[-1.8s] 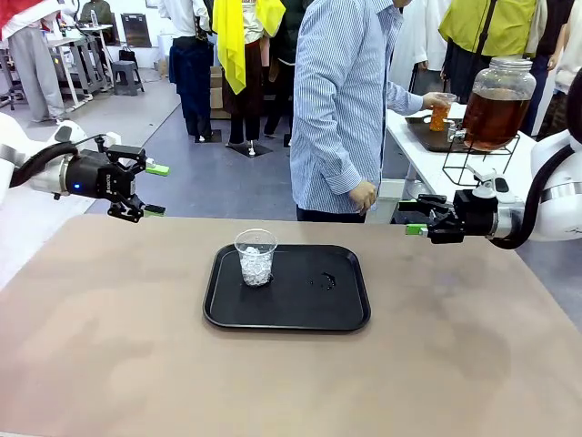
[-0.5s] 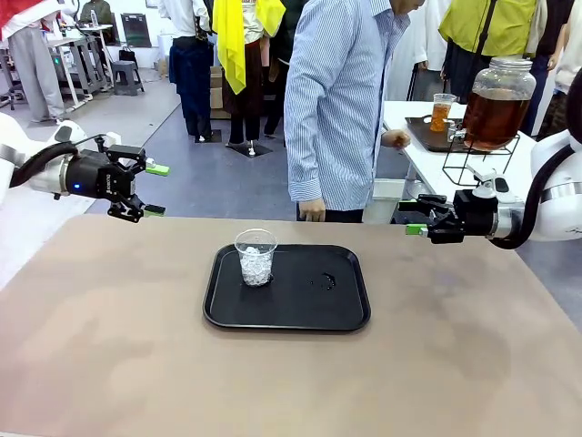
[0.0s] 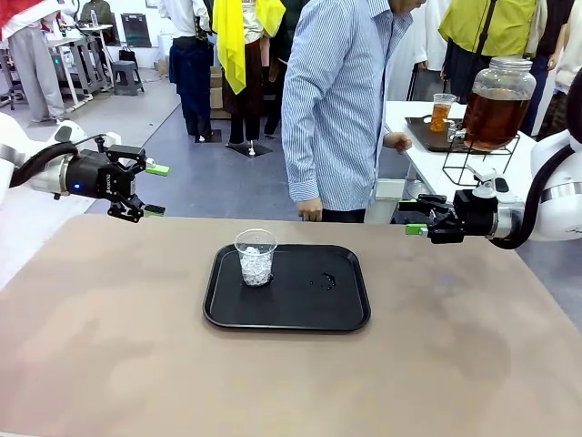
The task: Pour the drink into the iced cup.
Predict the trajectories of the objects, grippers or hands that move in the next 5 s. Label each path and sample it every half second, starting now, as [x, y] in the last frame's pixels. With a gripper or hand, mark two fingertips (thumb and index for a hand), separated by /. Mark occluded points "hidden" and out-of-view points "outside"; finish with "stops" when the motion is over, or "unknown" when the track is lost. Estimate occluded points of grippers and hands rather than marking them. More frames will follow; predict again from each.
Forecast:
hand on the left: [320, 219]/[313, 224] [315, 217]/[306, 222] [286, 215]/[281, 221] [262, 202]/[260, 209] [250, 183]/[251, 196] [251, 206]/[258, 232] [251, 208]/[258, 235] [244, 206]/[252, 233] [240, 205]/[250, 232] stops
hand on the right: [404, 147]/[411, 143] [393, 164]/[399, 163] [370, 191]/[374, 194] [356, 209]/[359, 213] [358, 212]/[361, 216] [367, 216]/[372, 219] [370, 218]/[374, 223] [365, 219]/[370, 224] [359, 220]/[365, 225] stops
robot's left gripper: [168, 175]/[165, 211] [168, 175]/[165, 211] [168, 175]/[165, 211] [168, 175]/[165, 211] [168, 175]/[165, 211] [168, 175]/[165, 211] [168, 175]/[165, 211] [168, 175]/[165, 206] [170, 184]/[174, 197] [170, 184]/[173, 197] [170, 208]/[178, 198]

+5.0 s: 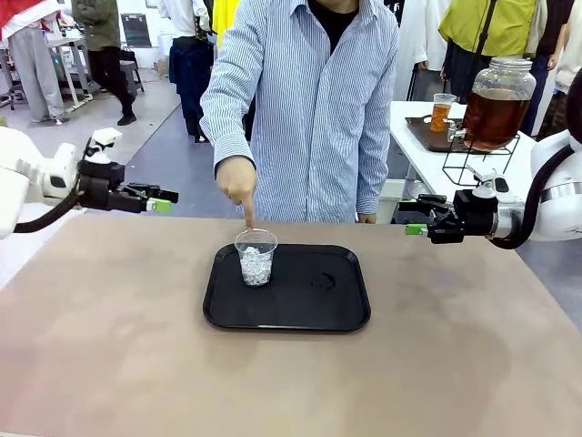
hand on the left: [239, 202]/[250, 229] [240, 202]/[250, 229] [241, 202]/[251, 228] [242, 200]/[252, 227] [241, 200]/[252, 226] [240, 200]/[251, 226] [241, 191]/[248, 213] [245, 169]/[241, 180] [246, 172]/[239, 179] [246, 206]/[241, 213] [247, 209]/[244, 215]
robot's left gripper: [170, 208]/[178, 198] [172, 228]/[179, 208] [172, 229]/[179, 209] [180, 236]/[186, 214] [199, 248]/[203, 225] [213, 256]/[215, 232] [223, 262]/[225, 238] [229, 267]/[232, 243] [235, 267]/[238, 243] [241, 268]/[244, 244] [247, 270]/[251, 247]

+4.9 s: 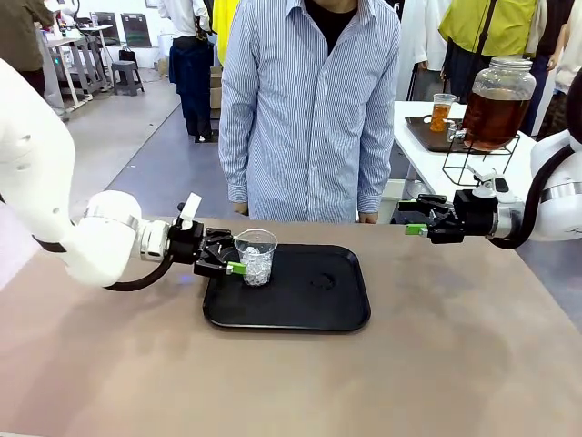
clear plastic cup with ice: [256, 258] [256, 258] [257, 258] [258, 258] [261, 257] [265, 241] [275, 192] stops
hand on the left: [247, 209]/[244, 215] [247, 209]/[244, 215] [247, 207]/[244, 213] [246, 207]/[243, 212] [246, 208]/[243, 214] [246, 210]/[242, 216] [249, 211]/[246, 218] [252, 213]/[248, 219] [269, 193]/[248, 200] [297, 159]/[246, 168] [306, 153]/[249, 162]
robot's left gripper: [246, 270]/[249, 246] [251, 271]/[255, 248] [256, 272]/[259, 250] [259, 271]/[262, 249] [265, 269]/[267, 253] [269, 255]/[270, 240] [282, 201]/[281, 189] stops

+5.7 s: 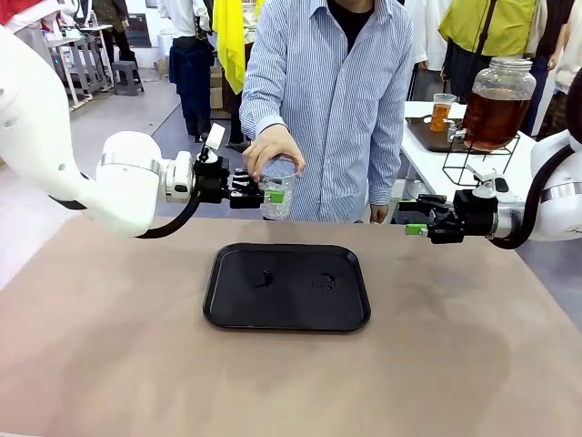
clear plastic cup with ice: [276, 189] [276, 189] [277, 189] [276, 189] [274, 187] [273, 185] [272, 183] [272, 186] [288, 187] [331, 174] [379, 149]
hand on the left: [300, 171]/[256, 179] [299, 171]/[256, 179] [300, 171]/[257, 179] [298, 171]/[256, 179] [297, 169]/[255, 177] [296, 167]/[254, 174] [295, 165]/[253, 172] [294, 168]/[254, 175] [306, 170]/[276, 179] [346, 159]/[330, 169] [395, 142]/[388, 149]
hand on the right: [373, 216]/[377, 222] [374, 215]/[378, 221] [374, 215]/[378, 222] [373, 215]/[378, 221] [373, 215]/[377, 221] [373, 215]/[377, 221] [374, 215]/[377, 221] [372, 214]/[376, 220] [368, 208]/[372, 215] [364, 200]/[370, 208] [376, 146]/[384, 139]
robot's left gripper: [282, 198]/[281, 186] [282, 197]/[281, 185] [282, 197]/[281, 185] [282, 198]/[281, 185] [269, 198]/[268, 180] [235, 212]/[237, 193] [190, 227]/[195, 205] [184, 234]/[189, 212] stops

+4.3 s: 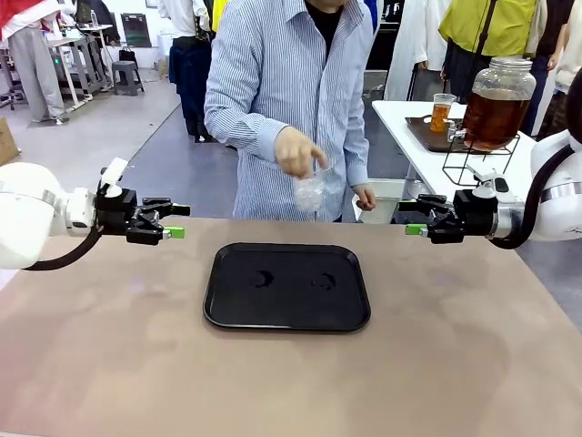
clear plastic cup with ice: [311, 184] [360, 158] [402, 149] [429, 154] [441, 157] stops
hand on the left: [326, 166]/[306, 177] [376, 149]/[367, 157] [423, 125]/[419, 133] [454, 107]/[455, 116] [459, 113]/[459, 122] [464, 113]/[462, 123] [466, 113]/[464, 124] [467, 113]/[465, 124] [467, 113]/[465, 124] [467, 113]/[465, 124] [458, 115]/[459, 125]
hand on the right: [364, 200]/[370, 208] outside [395, 148]/[404, 140] [427, 153]/[437, 142] [433, 157]/[444, 146] stops

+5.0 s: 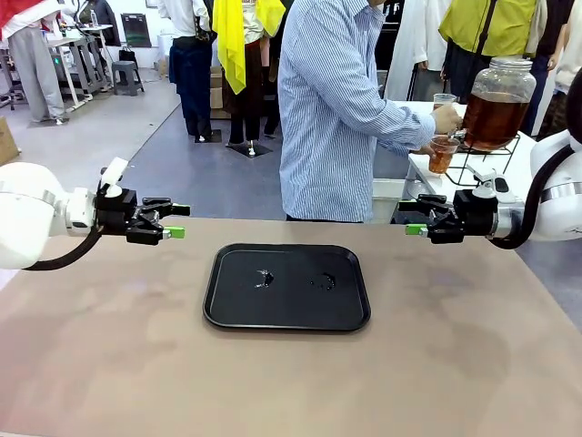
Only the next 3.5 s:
clear plastic cup with ice: [442, 154] [437, 154] [434, 145] [431, 121] [440, 123] [446, 126] [450, 127] [453, 128]
hand on the left: [458, 115]/[459, 125] [455, 109]/[460, 117] [440, 117]/[446, 125] [407, 147]/[409, 158] [364, 195]/[358, 207] [337, 210]/[329, 220] [314, 215]/[307, 223] [296, 218]/[289, 225]
hand on the right: [434, 153]/[445, 144] [430, 151]/[441, 143] [427, 142]/[440, 134] [427, 121]/[441, 113] [445, 119]/[453, 110] outside outside outside

